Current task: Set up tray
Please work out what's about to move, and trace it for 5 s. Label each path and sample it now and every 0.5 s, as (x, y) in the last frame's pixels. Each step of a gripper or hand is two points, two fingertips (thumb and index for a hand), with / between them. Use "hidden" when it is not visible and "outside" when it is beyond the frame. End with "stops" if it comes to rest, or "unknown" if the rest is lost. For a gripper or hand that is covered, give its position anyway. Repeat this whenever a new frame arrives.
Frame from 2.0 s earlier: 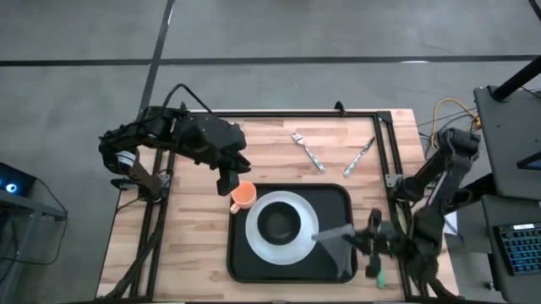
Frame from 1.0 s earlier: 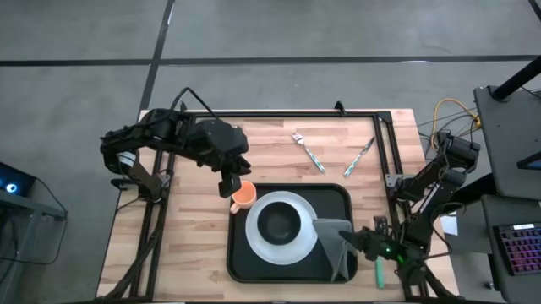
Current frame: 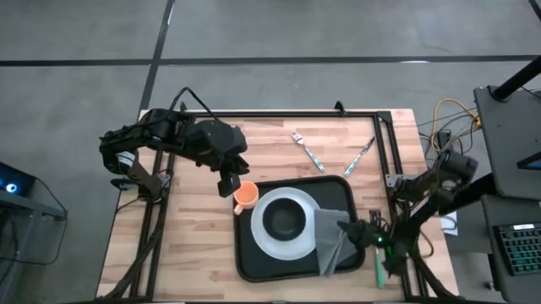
gray cloth napkin: (332, 238) (341, 223) (341, 218) (340, 210) (340, 210) (340, 211) (339, 211) (338, 214) (337, 219) stops
robot's left gripper: (247, 167)/(248, 171) (245, 170)/(246, 174) (246, 186)/(248, 190) (256, 182)/(257, 185) (258, 177)/(259, 180) (260, 183)/(260, 187) (254, 187)/(254, 191) (243, 180)/(243, 184) (243, 180)/(243, 184) (243, 181)/(243, 184) (253, 188)/(253, 191)
robot's right gripper: (338, 222)/(338, 222) (346, 206)/(346, 206) (349, 200)/(348, 198) (356, 196)/(353, 193) (357, 204)/(358, 198) (338, 229)/(342, 223) (338, 233)/(342, 227) (330, 247)/(333, 241) (331, 250)/(334, 245) (323, 191)/(329, 185) (315, 161)/(322, 155)

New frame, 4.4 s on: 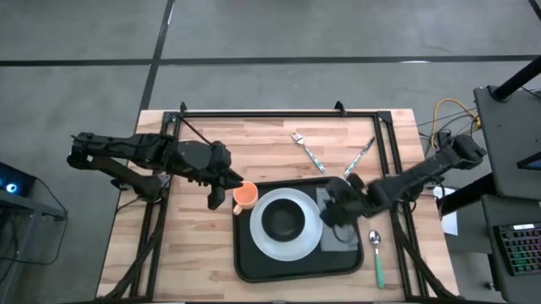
fork with patterned handle: (309, 152) (309, 152) (309, 152) (307, 150) (302, 138) (297, 131) (278, 139) (248, 171) (238, 179) stops
robot's left gripper: (243, 181)/(243, 184) (251, 183)/(252, 187) (253, 191)/(253, 195) (253, 192)/(253, 195) (253, 189)/(252, 193) (260, 182)/(259, 187) (263, 181)/(258, 190) (258, 178)/(250, 192) (251, 196)/(241, 208) (257, 203)/(251, 209) (254, 206)/(253, 207)
robot's right gripper: (324, 199)/(329, 193) (316, 164)/(323, 158) (314, 163)/(322, 156) (316, 168)/(323, 162) (319, 163)/(320, 163) (312, 146)/(313, 145) (288, 175)/(287, 173) (260, 199)/(259, 197) (251, 199)/(250, 197) (249, 197)/(248, 196) (254, 203)/(251, 197)

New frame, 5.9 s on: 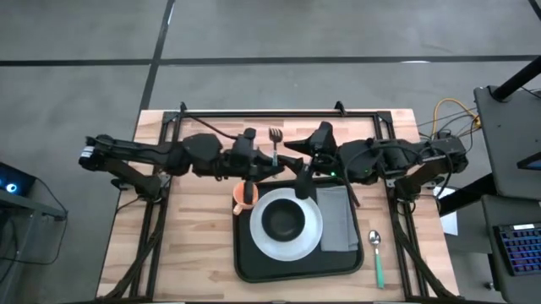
fork with patterned handle: (276, 153) (279, 150) (280, 144) (279, 135) (278, 130) (280, 129) (282, 129) (296, 147) (312, 167) (320, 186) (324, 204)
robot's left gripper: (285, 165)/(285, 167) (289, 163)/(289, 164) (290, 155)/(290, 156) (288, 144)/(288, 145) (280, 134)/(281, 135) (283, 136)/(284, 137) (282, 133)/(282, 135) (281, 132)/(283, 136) (265, 119)/(271, 131) (241, 114)/(246, 127) (236, 117)/(240, 129)
robot's right gripper: (278, 156)/(283, 146) (286, 162)/(290, 153) (282, 158)/(286, 149) (281, 145)/(286, 138) (280, 135)/(285, 128) (278, 134)/(283, 128) (276, 133)/(279, 130) (282, 132)/(282, 132) (304, 155)/(304, 154) (320, 207)/(320, 207) (323, 223)/(323, 223)

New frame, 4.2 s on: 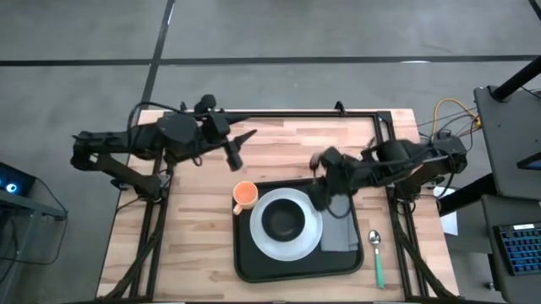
fork with patterned handle: (318, 176) (322, 194) (326, 211) (328, 222) stops
robot's left gripper: (252, 116)/(257, 128) (237, 114)/(242, 127) (236, 117)/(240, 129) (237, 118)/(241, 131) stops
robot's right gripper: (313, 186)/(313, 185) (318, 215)/(318, 215) (324, 225)/(324, 225) (325, 223)/(325, 222) (327, 218)/(327, 218) (327, 219)/(328, 219) (324, 221)/(329, 221) (321, 214)/(322, 214) (323, 213)/(323, 213) (321, 209)/(321, 209) (318, 213)/(318, 213)

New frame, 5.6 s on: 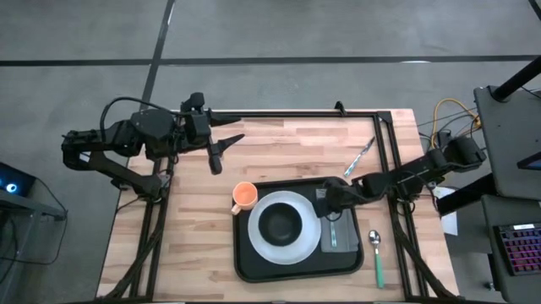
robot's right gripper: (317, 210)/(320, 209) (329, 204)/(330, 204) (335, 207)/(335, 207) (332, 210)/(332, 210) (330, 210)/(330, 210) (357, 172)/(358, 172) (366, 147)/(372, 151) (361, 153)/(367, 157) (355, 156)/(361, 160) (357, 160)/(357, 160) (356, 167)/(356, 167)

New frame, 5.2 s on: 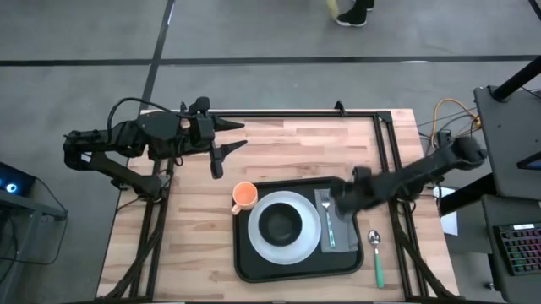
knife with patterned handle: hidden (336, 211) (336, 212) (335, 216) (335, 221) stops
hand on the right: outside outside outside outside outside outside outside (52, 7)/(59, 19) (60, 44)/(64, 55) (67, 81)/(70, 92) (72, 104)/(73, 114)
robot's left gripper: (245, 126)/(248, 139) (244, 126)/(248, 139) (245, 129)/(247, 143) (244, 130)/(247, 143) (244, 130)/(247, 143) (245, 131)/(247, 145) (246, 136)/(248, 149) (247, 141)/(248, 154) stops
robot's right gripper: (350, 188)/(350, 188) (335, 215)/(335, 215) (336, 218)/(336, 218) (336, 220)/(336, 220) (333, 222)/(335, 222) (337, 217)/(342, 216) (357, 254)/(364, 252) (363, 271)/(370, 268) (376, 279)/(382, 277) (382, 281)/(388, 279) (380, 285)/(385, 283)

